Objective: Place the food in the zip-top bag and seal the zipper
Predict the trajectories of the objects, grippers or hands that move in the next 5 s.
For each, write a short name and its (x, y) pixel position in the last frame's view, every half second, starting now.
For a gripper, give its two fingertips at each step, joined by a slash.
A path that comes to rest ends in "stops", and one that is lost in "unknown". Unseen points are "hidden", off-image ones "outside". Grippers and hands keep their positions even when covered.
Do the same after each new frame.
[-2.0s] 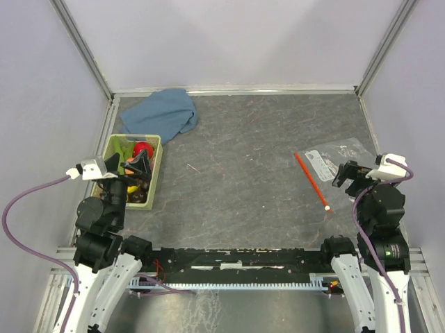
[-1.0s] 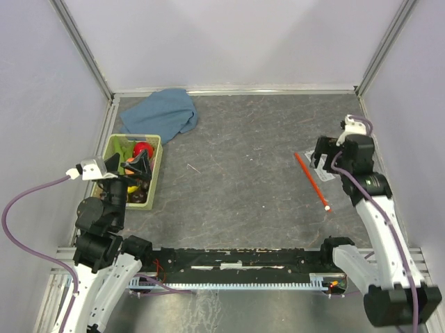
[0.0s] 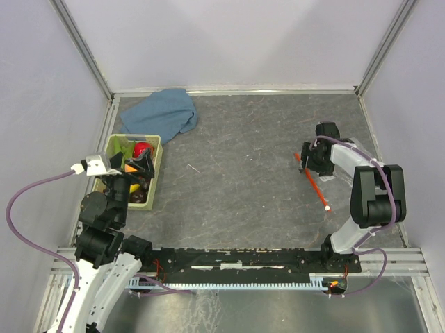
clear zip-top bag with red zipper: (338, 172) (339, 172) (340, 172) (339, 172) (339, 172) (339, 172) (339, 172) (340, 171) (332, 170) (310, 167) (291, 163)
robot's left gripper: (122, 151)/(148, 147) (123, 151)/(148, 147) (124, 150)/(150, 147) (131, 149)/(156, 148) (135, 149)/(160, 149) (138, 149)/(162, 149) (138, 149)/(163, 150) (139, 149)/(163, 150) (144, 149)/(169, 150) (169, 150)/(188, 150) (198, 161)/(212, 158)
robot's right gripper: (302, 171)/(319, 174) (304, 173)/(317, 175) (310, 174)/(312, 174) (312, 169)/(312, 169) (308, 177)/(323, 179) (309, 181)/(325, 184) (311, 182)/(323, 184) (316, 182)/(318, 182) (311, 180)/(311, 180) (289, 173)/(289, 173) (273, 170)/(273, 170)

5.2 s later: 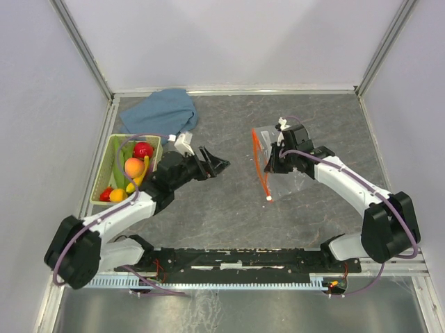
clear zip-top bag with red zipper: (283, 162) (276, 161) (270, 161) (264, 161) (259, 162) (261, 163) (260, 164) (258, 164) (257, 164) (254, 165) (251, 164)
robot's left gripper: (215, 164)/(228, 162) (239, 161)/(250, 160) (246, 161)/(247, 161) (246, 159)/(246, 159) (244, 162)/(244, 162) (243, 162)/(243, 162) (243, 162)/(243, 162) (241, 165)/(241, 165) (239, 171)/(239, 171) (236, 172)/(236, 172) (236, 175)/(236, 175)
robot's right gripper: (266, 170)/(266, 170) (257, 170)/(257, 170) (252, 169)/(252, 169) (249, 169)/(255, 167) (240, 171)/(252, 166) (247, 173)/(256, 169) (248, 174)/(257, 170) (252, 180)/(260, 175) (263, 168)/(263, 168) (262, 162)/(264, 161) (252, 169)/(259, 166)

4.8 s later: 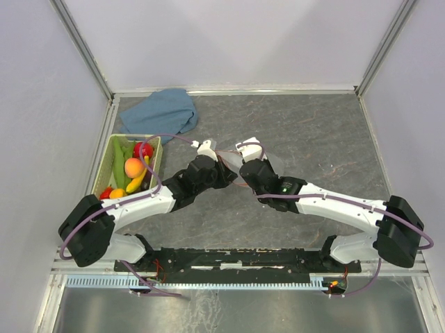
clear zip-top bag with red zipper: (252, 165) (250, 163) (247, 163) (251, 161) (253, 157) (264, 154) (266, 153) stops
robot's left gripper: (236, 174)/(236, 174) (236, 175)/(236, 175) (234, 175)/(234, 175) (233, 172)/(233, 172) (227, 170)/(238, 168) (209, 162)/(226, 156) (138, 155)/(156, 144) (105, 165)/(121, 152) (112, 175)/(126, 162) (117, 176)/(131, 163) (122, 172)/(133, 164)
robot's right gripper: (257, 166)/(263, 163) (247, 173)/(254, 169) (258, 159)/(258, 159) (271, 153)/(271, 153) (270, 152)/(270, 152) (269, 155)/(269, 155) (268, 156)/(268, 156) stops

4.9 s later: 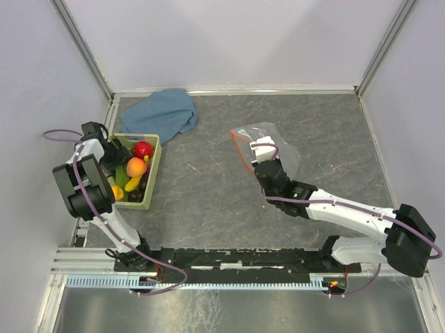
clear zip-top bag with red zipper: (268, 152) (268, 152) (268, 152) (267, 152) (266, 152) (261, 155) (257, 157) (249, 160) (244, 162) (240, 163) (239, 168)
green leafy vegetable: (122, 164) (121, 168) (118, 167) (117, 157) (116, 143) (135, 135) (167, 136) (182, 130) (193, 132) (200, 138) (202, 148)
robot's left gripper: (118, 174)/(131, 162) (122, 167)/(126, 164) (116, 166)/(119, 164) (107, 150)/(110, 148) (104, 136)/(106, 135) (125, 130)/(127, 128) (167, 134)/(168, 133) (182, 124)/(183, 123) (196, 127)/(197, 127) (201, 136)/(201, 136) (206, 144)/(207, 143)
robot's right gripper: (268, 159)/(268, 159) (268, 158)/(268, 158) (268, 159)/(268, 159) (267, 159)/(267, 159) (267, 161)/(267, 161) (260, 159)/(260, 159) (252, 160)/(252, 160) (239, 163)/(239, 163) (233, 165)/(233, 165) (230, 163)/(230, 163) (230, 161)/(230, 161)

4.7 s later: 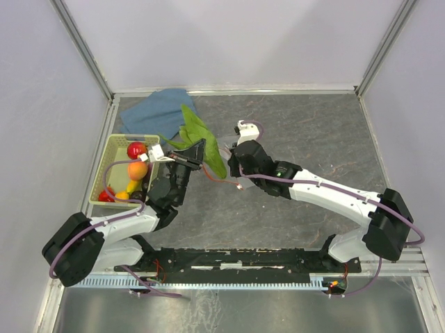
clear zip-top bag with red zipper: (238, 164) (240, 170) (240, 176) (240, 177) (238, 180) (235, 175) (233, 167) (237, 173) (240, 172) (241, 170) (242, 169)
green leafy vegetable: (201, 141) (202, 152) (202, 161) (200, 163) (204, 167) (198, 160) (192, 151) (201, 159) (209, 164) (211, 166) (213, 168)
robot's left gripper: (202, 139)/(203, 139) (207, 149)/(208, 149) (202, 156)/(203, 154) (200, 158)/(201, 156) (203, 160)/(204, 159) (196, 153)/(197, 152) (191, 145)/(192, 144) (203, 156)/(204, 155) (199, 159)/(209, 152) (195, 166)/(211, 158) (194, 179)/(208, 171)
robot's right gripper: (230, 161)/(230, 161) (229, 160)/(229, 160) (226, 161)/(226, 161) (224, 167)/(225, 167) (229, 169)/(229, 169) (222, 165)/(222, 165) (216, 159)/(216, 159) (217, 154)/(217, 154) (222, 154)/(222, 154) (227, 150)/(227, 150) (229, 149)/(229, 149)

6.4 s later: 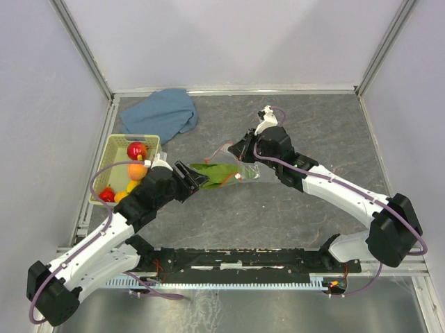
robot's left gripper: (198, 186)/(208, 177) (211, 186)/(219, 176) (215, 188)/(223, 178) (212, 190)/(221, 179) (216, 191)/(225, 181) (214, 184)/(222, 172) (216, 185)/(223, 173) (204, 181)/(214, 170) (198, 173)/(211, 167) (203, 162)/(218, 162) (218, 159)/(218, 159)
robot's right gripper: (230, 148)/(230, 148) (229, 148)/(229, 148) (229, 149)/(229, 149) (230, 149)/(230, 149) (228, 148)/(228, 148) (229, 153)/(229, 153) (229, 154)/(229, 154) (229, 154)/(229, 154) (228, 156)/(228, 156) (226, 156)/(226, 156) (230, 156)/(230, 156)

